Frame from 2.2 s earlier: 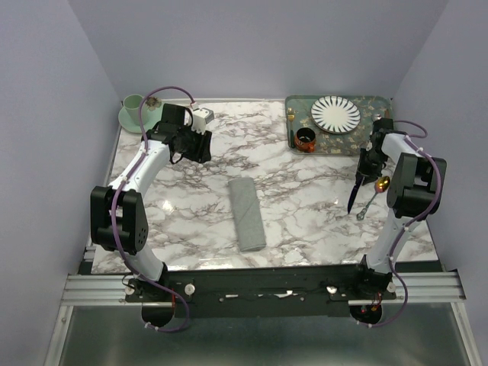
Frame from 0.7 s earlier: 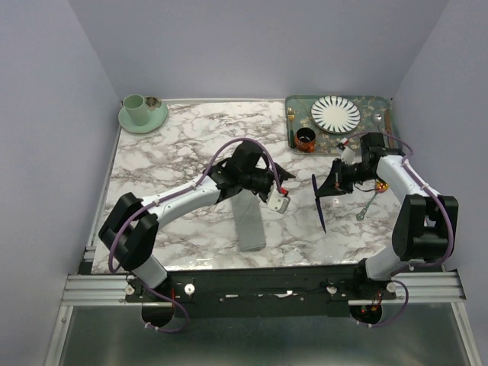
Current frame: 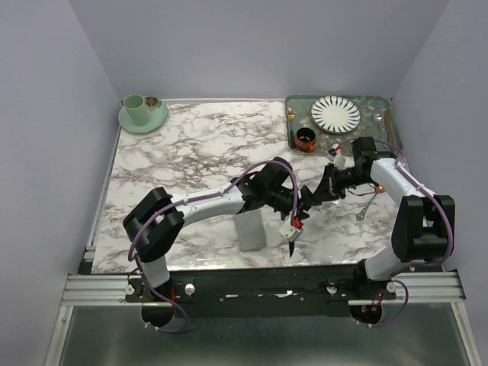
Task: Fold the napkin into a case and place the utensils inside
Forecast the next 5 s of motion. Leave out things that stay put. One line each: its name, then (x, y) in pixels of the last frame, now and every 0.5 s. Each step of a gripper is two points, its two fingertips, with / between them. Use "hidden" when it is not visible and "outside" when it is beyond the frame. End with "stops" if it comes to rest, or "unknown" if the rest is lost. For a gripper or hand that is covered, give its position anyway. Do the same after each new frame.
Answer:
dark blue knife: (294, 227) (291, 227) (290, 227) (288, 226) (286, 224) (286, 224) (286, 224) (292, 223) (291, 217) (286, 219) (284, 225)
robot's left gripper: (320, 203)/(309, 216) (304, 198)/(291, 209) (297, 217)/(284, 224) (286, 220)/(284, 221) (285, 200)/(280, 206) (242, 149)/(248, 161) (224, 150)/(235, 161) (215, 153)/(228, 162) (238, 174)/(245, 197) (283, 207)/(271, 224) (287, 223)/(281, 227)
robot's right gripper: (311, 200)/(311, 200) (312, 193)/(328, 197) (318, 193)/(335, 196) (321, 194)/(337, 196) (311, 203)/(325, 202) (286, 209)/(301, 205) (279, 209)/(292, 206) (287, 206)/(289, 206) (285, 196)/(287, 195) (277, 197)/(279, 196) (274, 203)/(276, 203)

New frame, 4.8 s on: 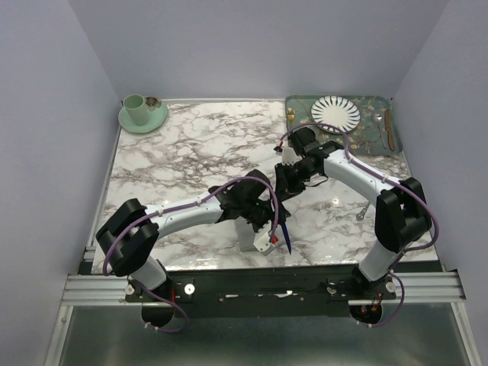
dark blue knife: (284, 224) (284, 221) (266, 147) (257, 119) (252, 118) (249, 124) (245, 132) (242, 140) (242, 146) (242, 147) (238, 153)
robot's left gripper: (290, 216)/(278, 227) (287, 222)/(287, 222) (278, 147)/(278, 147) (266, 117)/(266, 117) (262, 117)/(262, 117) (238, 114)/(245, 116) (228, 144)/(240, 147) (237, 149)/(247, 150) (237, 143)/(246, 143) (238, 144)/(247, 144) (242, 144)/(242, 144)
robot's right gripper: (275, 201)/(277, 201) (272, 201)/(279, 200) (306, 143)/(319, 137) (271, 155)/(278, 142) (250, 149)/(253, 141) (248, 142)/(248, 142) (245, 160)/(245, 160) (245, 164)/(245, 164) (245, 170)/(245, 170) (245, 170)/(245, 170) (240, 172)/(249, 167)

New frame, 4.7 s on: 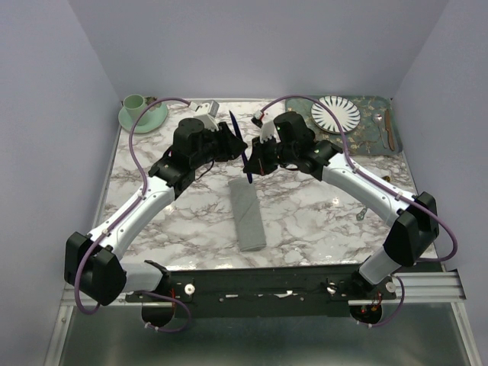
dark blue knife: (242, 147) (235, 159) (227, 171) (232, 183) (236, 194) (236, 202) stops
robot's left gripper: (239, 145)/(246, 144) (235, 147)/(235, 147) (226, 164)/(226, 164) (234, 179)/(234, 179) (237, 187)/(237, 187) (238, 194)/(238, 194) (235, 201)/(235, 201) (235, 200)/(235, 200) stops
robot's right gripper: (245, 170)/(245, 170) (238, 174)/(254, 165) (263, 180)/(280, 174) (274, 206)/(284, 202) (277, 211)/(287, 206) (278, 212)/(289, 206) (279, 217)/(285, 213) (262, 242)/(262, 236) (255, 266)/(254, 264) (249, 256)/(248, 255) (246, 250)/(245, 249)

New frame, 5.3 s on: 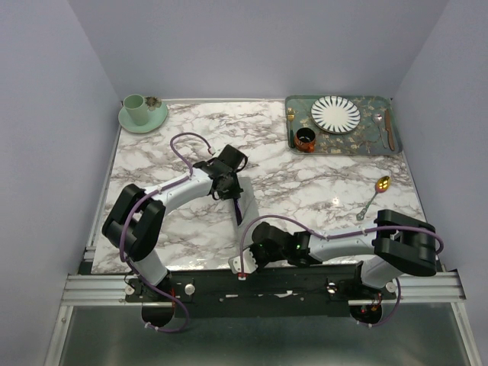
robot's left gripper: (237, 196)/(237, 196) (237, 191)/(237, 191) (237, 200)/(237, 200) (237, 202)/(237, 202) (238, 206)/(238, 206) (239, 207)/(239, 207) (236, 210)/(240, 209) (232, 203)/(243, 200) (211, 161)/(224, 155) (202, 144)/(215, 139) (195, 135)/(208, 129)
robot's right gripper: (247, 250)/(246, 249) (247, 250)/(247, 250) (245, 249)/(245, 249) (245, 248)/(245, 248) (244, 247)/(244, 247) (244, 247)/(244, 247) (244, 247)/(244, 246) (245, 248)/(244, 245) (252, 252)/(248, 239) (326, 183)/(341, 177) (376, 198)/(388, 203)

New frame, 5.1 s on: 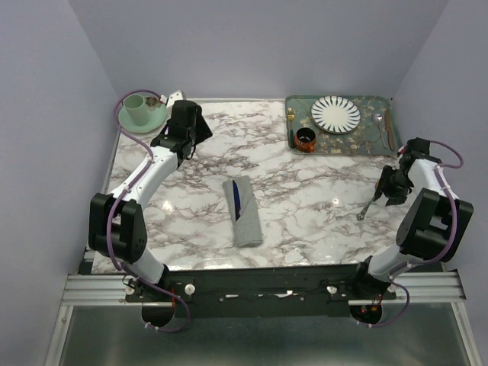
gold spoon with silver handle: (374, 197) (374, 197) (361, 188) (309, 153) (247, 153) (241, 161) (240, 168) (241, 175) (243, 181) (244, 190) (245, 195)
robot's left gripper: (194, 136)/(207, 129) (190, 133)/(203, 127) (188, 134)/(201, 128) (182, 143)/(195, 136) (172, 150)/(184, 142) (168, 156)/(179, 148) (162, 159)/(173, 150) (159, 162)/(170, 153) (159, 165)/(170, 155) stops
robot's right gripper: (375, 200)/(386, 204) (375, 192)/(382, 195) (375, 196)/(375, 196) (330, 158)/(330, 158) (253, 140)/(253, 140) (242, 156)/(242, 156) (239, 162)/(239, 162) (241, 171)/(241, 171) (242, 176)/(242, 176) (244, 186)/(244, 186) (246, 194)/(246, 194)

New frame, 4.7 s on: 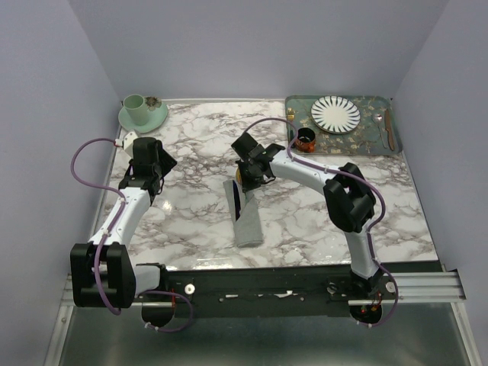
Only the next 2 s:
gold spoon with silver handle: (244, 193) (246, 197) (247, 202) stops
robot's left gripper: (160, 167)/(170, 158) (160, 166)/(171, 157) (162, 168)/(172, 158) (161, 167)/(172, 158) (161, 131)/(186, 127)
robot's right gripper: (245, 190)/(245, 190) (246, 195)/(246, 195) (248, 201)/(248, 201) (241, 194)/(252, 193) (261, 143)/(284, 139)

